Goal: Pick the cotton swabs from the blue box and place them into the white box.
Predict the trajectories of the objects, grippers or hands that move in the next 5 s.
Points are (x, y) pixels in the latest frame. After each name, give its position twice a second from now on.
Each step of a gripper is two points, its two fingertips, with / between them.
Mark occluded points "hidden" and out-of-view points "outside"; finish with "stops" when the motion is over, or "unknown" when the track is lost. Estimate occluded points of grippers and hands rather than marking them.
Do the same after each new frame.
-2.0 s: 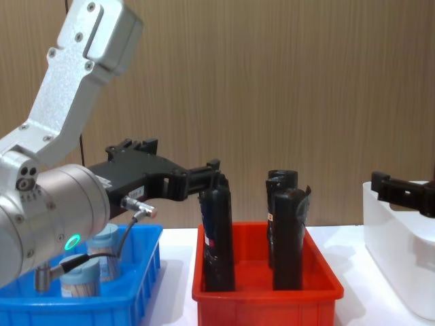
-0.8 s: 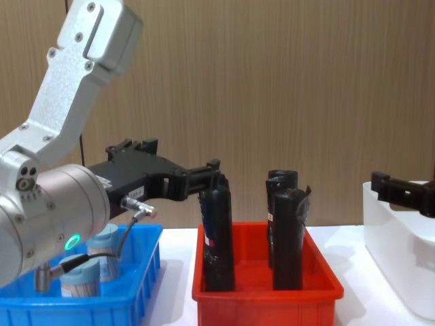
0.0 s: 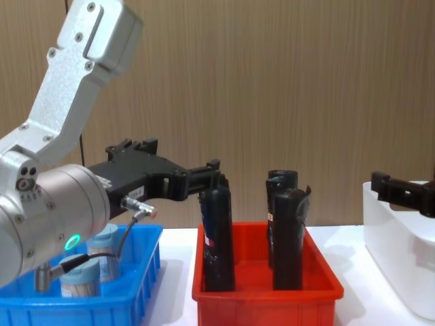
left gripper: (152, 145)/(215, 168) (152, 145)/(215, 168) (127, 160)/(188, 182) (102, 177)/(161, 196) (74, 199)/(134, 212) (46, 222)/(107, 227) (43, 236)/(103, 239) (45, 247)/(104, 250) (55, 256)/(111, 260) (63, 261)/(111, 265) (71, 254)/(105, 259)

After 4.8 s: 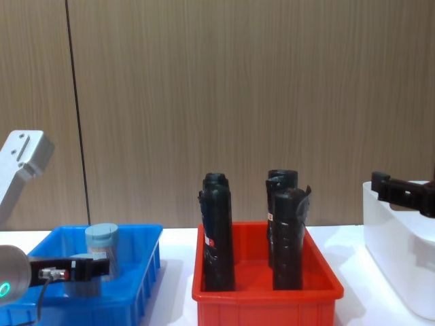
cotton swab jar with blue lid: (83, 286) (82, 267) (99, 228) (134, 186) (169, 164) (200, 149) (230, 134) (247, 128) (256, 128) (270, 129) (279, 131)
left gripper: (72, 262)/(105, 267) (70, 243)/(105, 247) (86, 203)/(121, 208) (120, 160)/(155, 167) (154, 135)/(188, 143) (185, 119)/(218, 126) (217, 102)/(247, 109) (234, 96)/(262, 102) (247, 97)/(272, 100) (267, 99)/(288, 101) (279, 102)/(298, 103)

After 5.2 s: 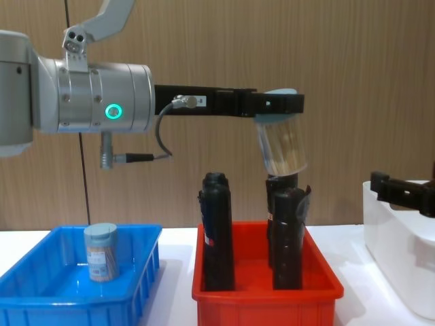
cotton swab jar with blue lid: (281, 132) (282, 132) (282, 132) (282, 132) (282, 132) (282, 132) (282, 132) (282, 132) (283, 131) (284, 127) (288, 120)
right gripper: (374, 181)/(434, 170) (354, 171)/(413, 155) (330, 164)/(386, 146) (303, 159)/(356, 143) (276, 154)/(325, 139) (266, 151)/(314, 137) (265, 155)/(312, 140) (264, 160)/(310, 145) (264, 159)/(302, 146) (266, 156)/(290, 146) (267, 150)/(290, 141)

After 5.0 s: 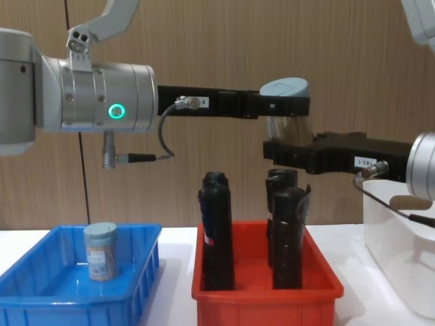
cotton swab jar with blue lid: (288, 120) (289, 117) (298, 123) (329, 131) (375, 132) (421, 138) hidden hidden hidden hidden hidden
left gripper: (275, 103)/(305, 107) (273, 102)/(308, 106) (273, 102)/(308, 105) (273, 102)/(308, 105) (273, 102)/(308, 105) (273, 102)/(308, 105) (273, 102)/(308, 105) (273, 102)/(308, 105) (273, 102)/(308, 105) (260, 109)/(299, 116) (237, 122)/(285, 135)
right gripper: (267, 150)/(290, 141) (266, 148)/(290, 139) (277, 153)/(301, 144) (309, 159)/(333, 149) (355, 155)/(380, 148) (401, 160)/(426, 153) (423, 183)/(434, 175) (432, 191)/(434, 179) (433, 193)/(434, 180) (431, 195)/(434, 182) (426, 197)/(434, 184)

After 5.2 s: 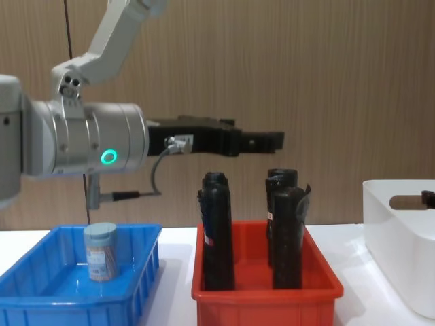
left gripper: (230, 126)/(280, 141) (203, 136)/(256, 155) (175, 143)/(233, 167) (154, 145)/(217, 168) stops
right gripper: (425, 198)/(434, 185) (413, 199)/(434, 186) (402, 199)/(434, 186) (390, 195)/(434, 182) (377, 185)/(434, 174) (375, 182)/(434, 170) (374, 183)/(434, 171) (373, 186)/(433, 174) (364, 205)/(412, 192) (342, 210)/(383, 197) (315, 211)/(352, 197)

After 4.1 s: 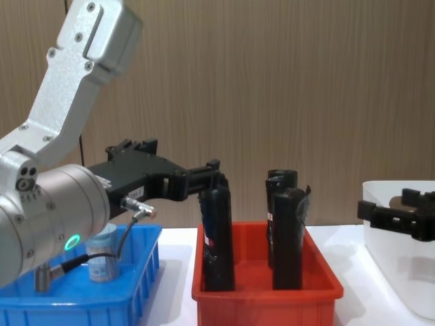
black garbage bag roll: (289, 247) (289, 247) (289, 247) (289, 247) (289, 247) (289, 247) (288, 246) (285, 235) (295, 197) (321, 125) (363, 82)
right gripper: (362, 210)/(406, 197) (335, 211)/(375, 197) (308, 211)/(344, 197) (285, 213)/(317, 198) (279, 215)/(308, 200) (275, 213)/(302, 200) (272, 209)/(293, 198) (271, 197)/(288, 186) (282, 158)/(299, 147) (311, 85)/(328, 74) (350, 41)/(368, 31)

